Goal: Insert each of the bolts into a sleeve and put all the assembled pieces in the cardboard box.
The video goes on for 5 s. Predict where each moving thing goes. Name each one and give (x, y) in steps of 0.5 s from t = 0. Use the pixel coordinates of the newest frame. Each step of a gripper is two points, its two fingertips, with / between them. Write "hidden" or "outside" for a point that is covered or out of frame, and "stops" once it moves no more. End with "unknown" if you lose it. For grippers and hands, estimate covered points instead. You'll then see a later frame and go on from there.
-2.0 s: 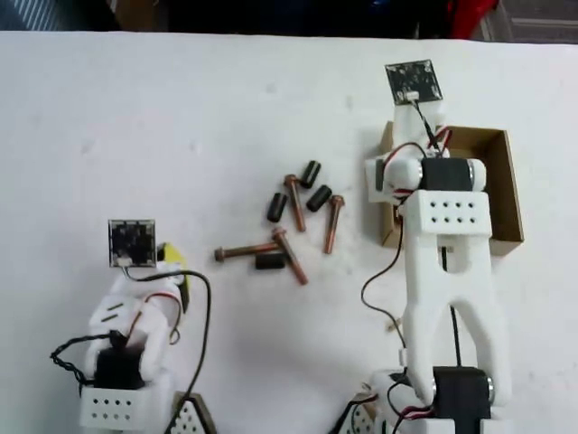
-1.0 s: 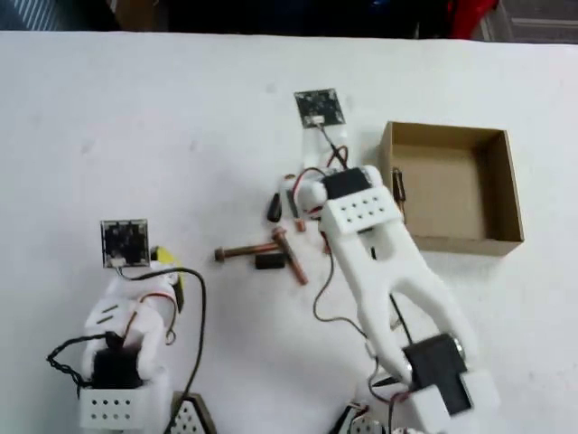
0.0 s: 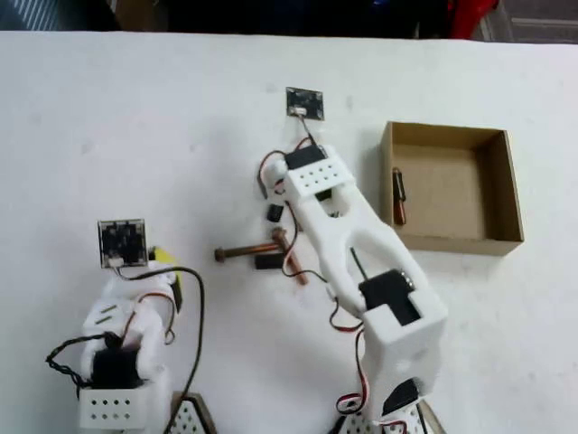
black sleeve: (276, 207) (271, 208) (261, 209) hidden hidden (262, 217) (261, 218) (261, 218) (262, 218) (268, 222) hidden
right gripper: (285, 201)/(307, 203) (277, 204)/(299, 207) (269, 206)/(291, 209) (260, 213)/(283, 216) (258, 216)/(280, 216) (257, 214)/(279, 212) (256, 211)/(278, 210) (255, 212)/(277, 211) (256, 216)/(274, 214) (260, 221)/(276, 218) (279, 212)/(292, 204)

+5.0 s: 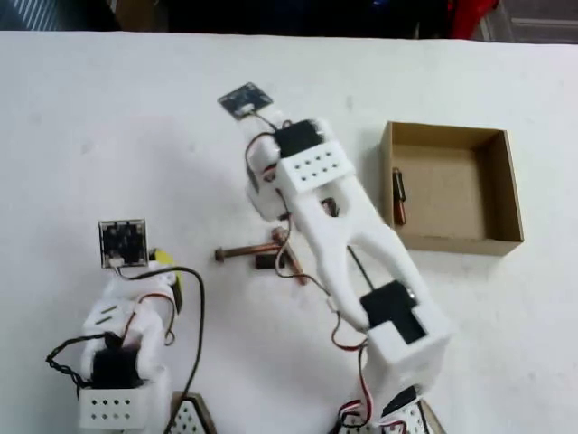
right gripper: (279, 212)/(292, 204) (327, 212)/(340, 202) (335, 255)/(348, 245) (339, 286)/(351, 275) (338, 298)/(350, 287) (327, 301)/(338, 289) (322, 300)/(333, 287) (323, 297)/(334, 284) (330, 270)/(342, 259) (332, 249)/(347, 240) (333, 246)/(349, 238)

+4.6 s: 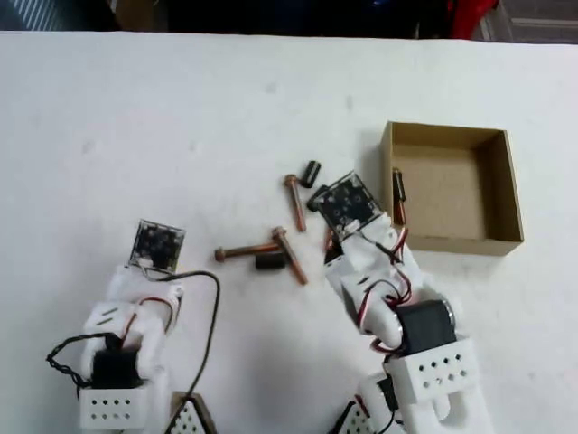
black sleeve: hidden hidden hidden hidden (349, 239) (352, 237) (357, 238) (363, 239) stops
left gripper: (160, 253)/(153, 253) (149, 243)/(142, 242) (138, 234)/(130, 232) (129, 226)/(120, 223) (145, 222)/(136, 219) (197, 224)/(188, 220) (246, 227)/(236, 223) (264, 229)/(254, 221) (240, 247)/(232, 234) (225, 268)/(221, 242) (215, 277)/(216, 246)
right gripper: (332, 246)/(348, 237) (333, 247)/(349, 238) (334, 247)/(350, 239) (337, 246)/(354, 238) (341, 242)/(359, 236) (343, 241)/(362, 235) (346, 241)/(367, 234) (352, 241)/(373, 235) stops

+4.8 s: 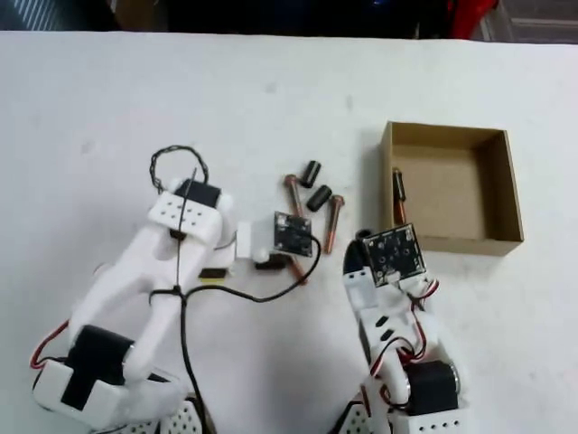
copper bolt: hidden hidden hidden hidden hidden hidden (246, 250) (243, 247) (229, 235) (216, 224) (204, 216)
left gripper: (214, 278)/(215, 247) (218, 277)/(218, 245) (221, 276)/(221, 244) (225, 275)/(224, 242) (228, 271)/(226, 241) (231, 268)/(228, 241) (229, 264)/(228, 242) (224, 256)/(224, 241) (209, 242)/(210, 229) (194, 229)/(196, 217) (182, 220)/(185, 209)

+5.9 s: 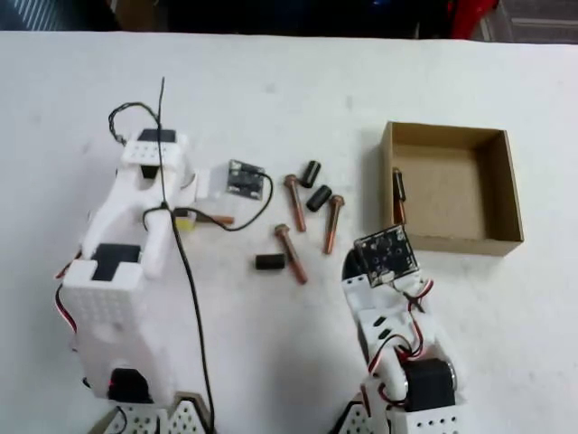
left gripper: (185, 227)/(187, 212) (183, 229)/(185, 206) (191, 211)/(184, 190) (199, 193)/(183, 175) (203, 202)/(182, 183) (210, 228)/(189, 212) (221, 219)/(195, 218) (210, 207)/(188, 226) (213, 213)/(189, 232) (207, 216)/(187, 236) (207, 215)/(186, 235)

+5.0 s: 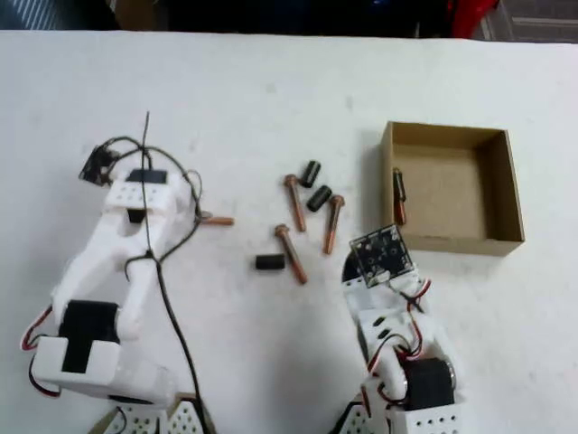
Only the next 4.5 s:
black sleeve: hidden hidden hidden hidden hidden hidden hidden (290, 261) (282, 246) (274, 234)
copper bolt: (203, 220) (201, 220) (198, 224) (196, 226) (194, 234) (191, 242) (186, 240) (178, 231) (166, 225) hidden
left gripper: (207, 215)/(186, 235) (204, 213)/(184, 231) (207, 205)/(184, 227) (207, 208)/(182, 226) (205, 219)/(184, 228) (203, 230)/(187, 229) (197, 227)/(183, 223) (189, 216)/(175, 213) (176, 208)/(162, 205) (174, 169)/(160, 167)
right gripper: (350, 252)/(371, 244) (350, 252)/(371, 244) (350, 252)/(371, 244) (350, 252)/(371, 244) (350, 252)/(371, 244) (350, 252)/(371, 244) (329, 257)/(349, 246) (293, 264)/(311, 250) (269, 248)/(287, 233) (261, 233)/(279, 220)

